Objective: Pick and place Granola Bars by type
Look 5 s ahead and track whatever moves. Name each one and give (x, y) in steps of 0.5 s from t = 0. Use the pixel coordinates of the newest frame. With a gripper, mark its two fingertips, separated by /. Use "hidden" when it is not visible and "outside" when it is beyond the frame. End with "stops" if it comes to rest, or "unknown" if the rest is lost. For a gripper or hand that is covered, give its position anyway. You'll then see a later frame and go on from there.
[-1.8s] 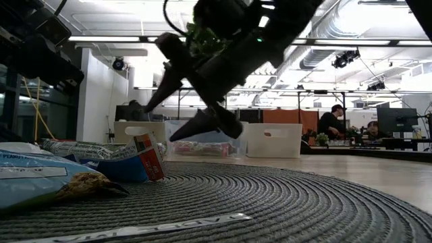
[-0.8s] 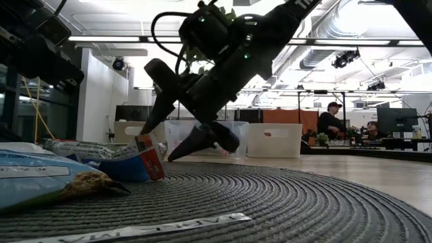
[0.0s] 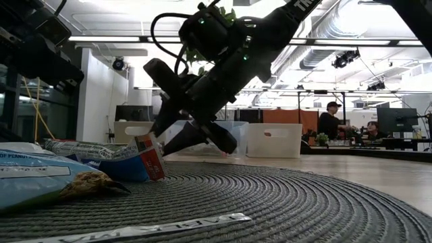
light blue granola bar: (146, 153) (148, 151) (144, 132) (131, 55) hidden hidden hidden hidden (265, 90) (276, 109) (292, 109)
robot's right gripper: (146, 141)/(158, 151) (150, 144)/(153, 147) (141, 132)/(141, 132) (118, 73)/(118, 73) outside outside outside (216, 42)/(216, 42) (244, 77)/(244, 77) (266, 101)/(266, 101) (285, 101)/(285, 101)

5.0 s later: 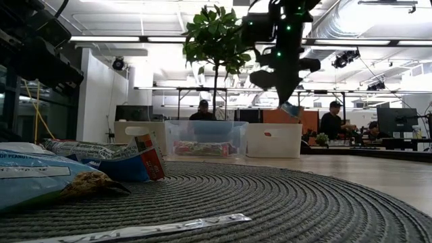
light blue granola bar: (290, 109) (311, 104) (295, 107) (284, 116) (277, 130) (273, 136) stops
robot's right gripper: (284, 102)/(284, 102) (304, 100)/(304, 100) (288, 104)/(288, 104) (275, 117)/(275, 117) (274, 117)/(277, 120) (271, 95)/(275, 101) (287, 60)/(285, 70) (278, 68)/(271, 75) (197, 92)/(191, 96) (166, 100)/(167, 102) (139, 95)/(147, 106)

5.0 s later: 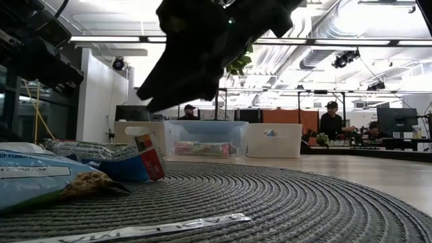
red and green granola bar: (100, 153) (100, 153) (100, 153) (99, 151) (99, 149) (119, 119) (144, 81) (166, 54) (188, 27) (205, 19) (202, 78)
robot's right gripper: (139, 95)/(147, 106) (114, 120)/(132, 127) (112, 141)/(132, 144) (116, 163)/(136, 163) (128, 174)/(137, 174) (132, 150)/(139, 151) (158, 88)/(163, 91) outside/(186, 5) outside (229, 24)/(229, 25) (224, 85)/(224, 83)

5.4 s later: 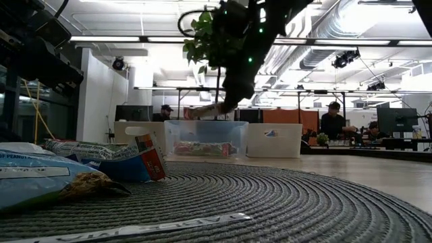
red and green granola bar: (208, 111) (208, 115) (206, 119) (204, 134) (205, 142) stops
robot's right gripper: (224, 112)/(224, 110) (221, 117)/(222, 116) (216, 122)/(217, 122) (216, 122)/(218, 122) (214, 122)/(217, 122) (207, 119)/(210, 117) (182, 67)/(187, 71) outside/(154, 9) outside outside/(140, 4) (117, 66)/(136, 85)

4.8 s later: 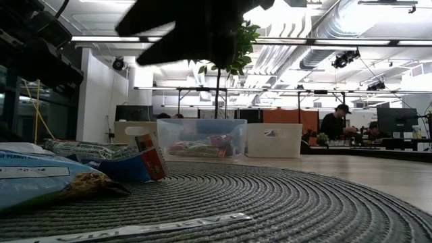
blue and red granola bar: (108, 160) (108, 160) (108, 160) (109, 161) (110, 163) (109, 153) (111, 118) (148, 98) (186, 78) (210, 84) (208, 100)
robot's right gripper: (119, 30)/(137, 55) (117, 111)/(137, 121) (113, 137)/(134, 141) (114, 160)/(136, 159) (115, 168)/(134, 165) (116, 163)/(124, 162) (115, 109)/(120, 111) (144, 33)/(148, 36) (200, 56)/(202, 56) (224, 87)/(224, 85) (223, 98)/(222, 98)

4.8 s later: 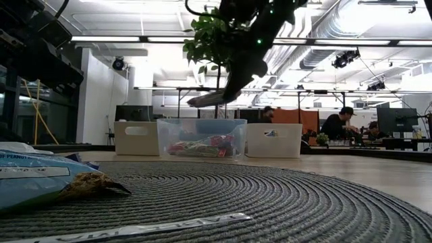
blue and red granola bar: (213, 99) (200, 103) (198, 122) (196, 130) (194, 133) (193, 136) stops
robot's right gripper: (224, 98)/(224, 97) (213, 103)/(212, 103) (206, 121)/(206, 121) (205, 129)/(206, 128) (203, 122)/(205, 121) (212, 93)/(213, 97) (224, 39)/(224, 40) outside (300, 11)/(300, 11) (330, 24)/(330, 24) (340, 39)/(340, 39)

